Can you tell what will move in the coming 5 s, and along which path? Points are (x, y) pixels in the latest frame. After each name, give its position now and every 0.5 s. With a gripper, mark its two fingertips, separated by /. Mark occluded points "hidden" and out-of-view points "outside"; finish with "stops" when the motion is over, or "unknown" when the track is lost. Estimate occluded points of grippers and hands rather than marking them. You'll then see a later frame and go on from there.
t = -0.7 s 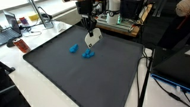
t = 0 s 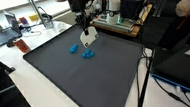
white scraper with black markers: (89, 37) (89, 38) (87, 39) (84, 43) (78, 44) (73, 42) (71, 40) (76, 37) (82, 33) (91, 31) (98, 29)
gripper: (86, 35)/(87, 35) (85, 34)/(86, 34) (84, 37)/(85, 37) (82, 41)/(82, 41) (75, 42)/(75, 42) (70, 40)/(70, 40) (68, 39)/(68, 39) (73, 35)/(73, 36) (78, 32)/(78, 32) (88, 30)/(88, 30) (97, 26)/(97, 26)

